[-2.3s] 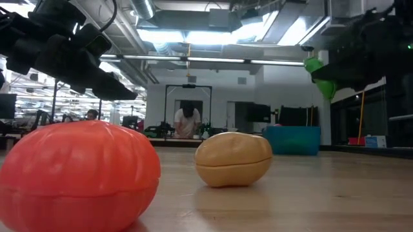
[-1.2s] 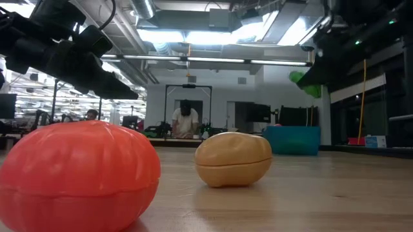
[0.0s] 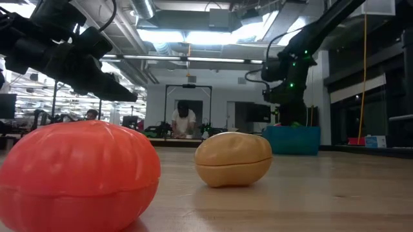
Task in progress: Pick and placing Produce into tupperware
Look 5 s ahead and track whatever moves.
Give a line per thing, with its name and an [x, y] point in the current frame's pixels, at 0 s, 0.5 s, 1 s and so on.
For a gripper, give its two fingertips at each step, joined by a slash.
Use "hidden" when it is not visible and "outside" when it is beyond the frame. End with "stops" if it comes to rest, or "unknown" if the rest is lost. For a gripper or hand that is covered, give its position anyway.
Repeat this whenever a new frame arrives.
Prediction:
robot's left gripper: [137, 100]/[128, 94] [137, 99]/[127, 95] [138, 98]/[131, 95] [116, 94]/[95, 85] [48, 91]/[4, 73] outside outside outside outside outside outside
robot's right gripper: [283, 132]/[285, 132] [281, 133]/[287, 135] [278, 100]/[285, 103] [263, 48]/[266, 60] [269, 19]/[267, 35] [247, 24]/[248, 38] [247, 25]/[247, 40] [243, 33]/[244, 47] [243, 34]/[246, 50] stops

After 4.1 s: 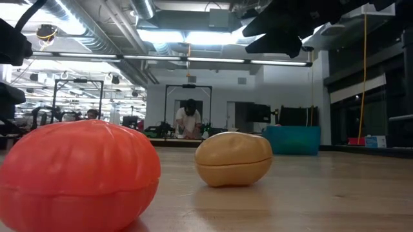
small pink-red toy fruit: hidden hidden hidden [85, 111] [164, 57] [205, 48] [233, 48] [237, 53] [235, 61] stops
robot's left gripper: outside outside outside [89, 124]/[85, 123] [178, 55]/[176, 53] [211, 49]/[209, 46] [247, 43]/[246, 40] [244, 55]/[243, 53] stops
robot's right gripper: [244, 35]/[246, 51] [244, 35]/[246, 51] [244, 36]/[246, 50] [248, 44]/[248, 53] [261, 66]/[256, 68] [249, 53]/[244, 48] [246, 57]/[241, 52] [244, 58]/[240, 48] [241, 59]/[236, 49] [234, 70]/[230, 57] [234, 73]/[230, 59]

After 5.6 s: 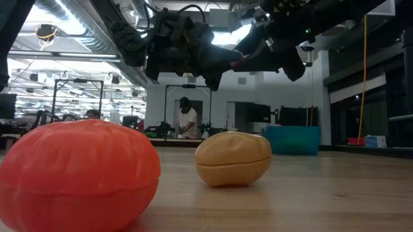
small pink-red toy fruit: [235, 59] [235, 60] [236, 60] [240, 59] [247, 59] [263, 66] [272, 71] [283, 66] [290, 70] [293, 87] [295, 101]
robot's left gripper: [242, 60]/[241, 57] [242, 60]/[241, 57] [241, 64]/[239, 58] [235, 85]/[233, 80] [227, 87]/[225, 84] [205, 67]/[204, 66] [176, 48]/[176, 48] [177, 51]/[176, 50] [177, 52]/[175, 50] [179, 55]/[176, 53] [181, 58]/[177, 55]
robot's right gripper: [233, 69]/[229, 56] [232, 66]/[231, 60] [232, 65]/[231, 61] [232, 63]/[231, 59] [239, 62]/[239, 59] [259, 72]/[260, 71] [266, 87]/[266, 87] [279, 64]/[279, 65] [283, 72]/[284, 73] [289, 92]/[290, 92] [293, 107]/[294, 107]

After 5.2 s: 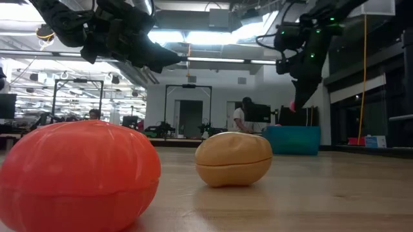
small pink-red toy fruit: [296, 106] [292, 115] [289, 125] hidden hidden hidden hidden hidden hidden hidden hidden
robot's left gripper: [180, 60]/[177, 57] [179, 60]/[177, 58] [179, 59]/[178, 58] [178, 59]/[178, 59] [179, 61]/[178, 60] [167, 55]/[166, 54] [149, 42]/[149, 41] [151, 42]/[150, 41] [151, 42]/[149, 41] [151, 42]/[149, 41] [149, 44]/[149, 44]
robot's right gripper: [296, 110]/[296, 111] [294, 121]/[294, 121] [291, 130]/[291, 130] [285, 129]/[287, 129] [286, 122]/[288, 122] [278, 93]/[279, 96] [275, 90]/[273, 92] [269, 85]/[267, 88] [258, 75]/[258, 82] [252, 85]/[246, 95] [252, 94]/[240, 103]

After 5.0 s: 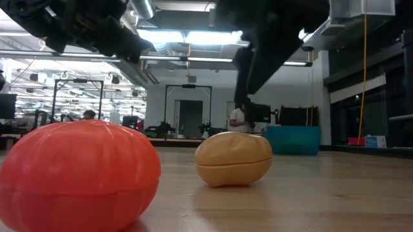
tan toy potato: [234, 159] [234, 159] [234, 159] [234, 159] [234, 159] [234, 159] [234, 159] [239, 158] [248, 143] [250, 66] [245, 29]
robot's left gripper: [149, 44]/[149, 44] [147, 53]/[144, 52] [145, 58]/[141, 56] [146, 58]/[141, 55] [145, 58]/[142, 56] stops
robot's right gripper: [252, 94]/[240, 103] [234, 83]/[225, 99] [251, 86]/[239, 108] [224, 70]/[219, 100] [214, 82]/[215, 108] [218, 154]/[218, 155] [231, 192]/[228, 179] [235, 190]/[232, 181] [251, 175]/[245, 168] [246, 78]/[245, 81] [248, 33]/[253, 38]

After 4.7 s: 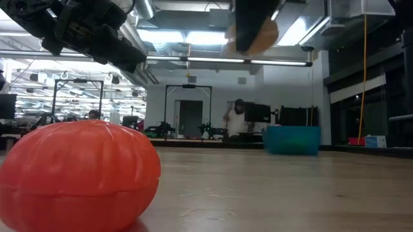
tan toy potato: [251, 35] [241, 25] [241, 92] [210, 61] [194, 30] [156, 50] [185, 37] [230, 17] [266, 38] [303, 58] [308, 73]
robot's left gripper: [144, 58]/[142, 57] [142, 60]/[141, 60] [140, 61]/[140, 61] [141, 62]/[139, 61] [142, 63]/[138, 61] [141, 65]/[136, 62] [136, 70]/[133, 68] [135, 70]/[134, 69] [139, 64]/[138, 63] [143, 62]/[140, 60] [144, 63]/[139, 60]
robot's right gripper: [249, 55]/[250, 58] [239, 30]/[249, 34] [222, 106]/[238, 101] [190, 78]/[210, 80] [174, 41]/[193, 46] [156, 78]/[181, 81] [96, 49]/[129, 64] [201, 8]/[213, 27] [266, 36]/[272, 46] [292, 57]/[302, 61] [278, 73]/[289, 76]

